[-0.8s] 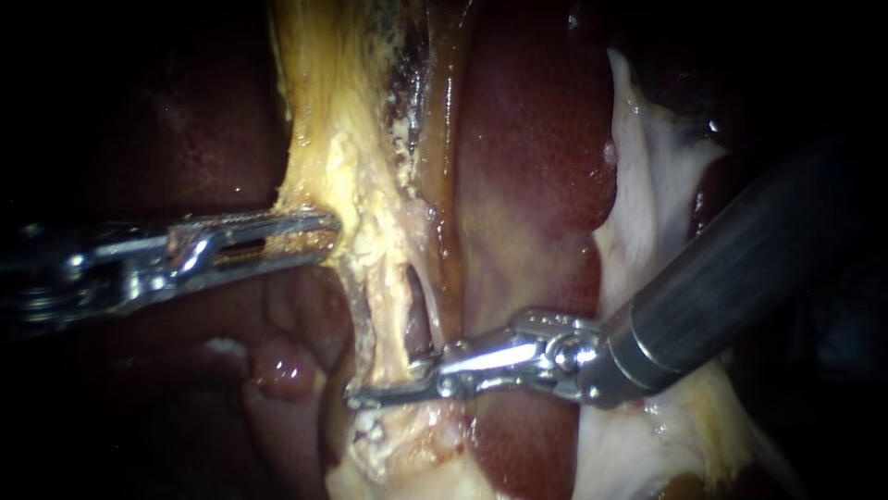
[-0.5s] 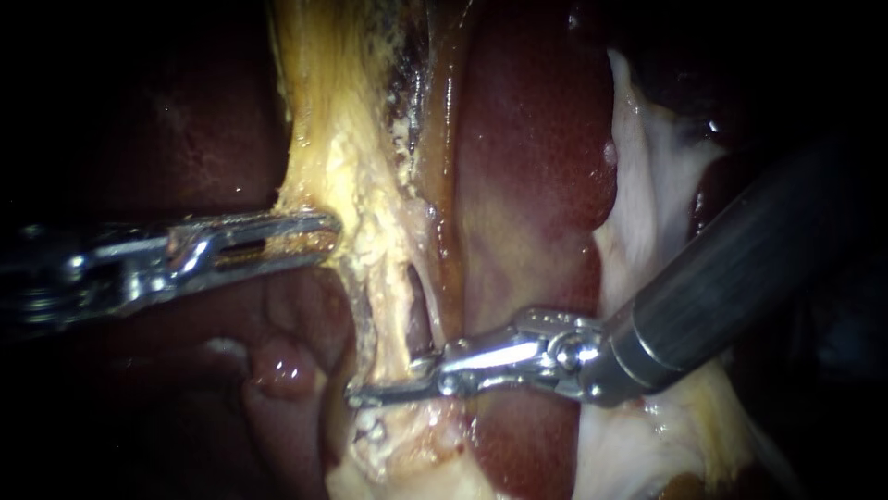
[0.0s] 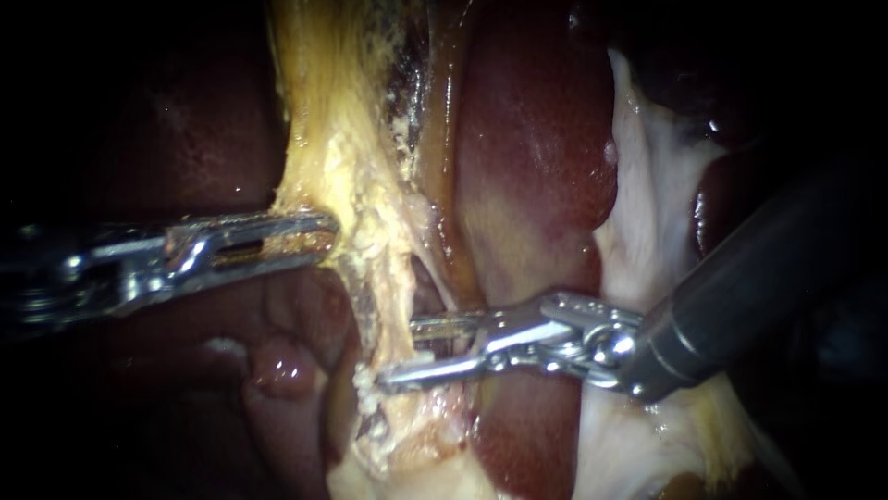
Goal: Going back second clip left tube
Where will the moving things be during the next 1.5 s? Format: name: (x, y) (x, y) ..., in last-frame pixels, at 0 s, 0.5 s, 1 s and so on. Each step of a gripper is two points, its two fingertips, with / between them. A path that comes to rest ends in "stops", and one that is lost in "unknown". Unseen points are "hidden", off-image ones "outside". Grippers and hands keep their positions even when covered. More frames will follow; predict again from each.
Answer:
yellowish gallbladder with ducts: (365, 183) (364, 185) (380, 183) (397, 181)
left gripper: (334, 222)/(332, 251) (333, 222)/(330, 253) (360, 219)/(357, 248) (387, 215)/(384, 243)
right gripper: (380, 381)/(383, 332) (477, 365)/(473, 285) (506, 344)/(502, 258) (534, 324)/(530, 231)

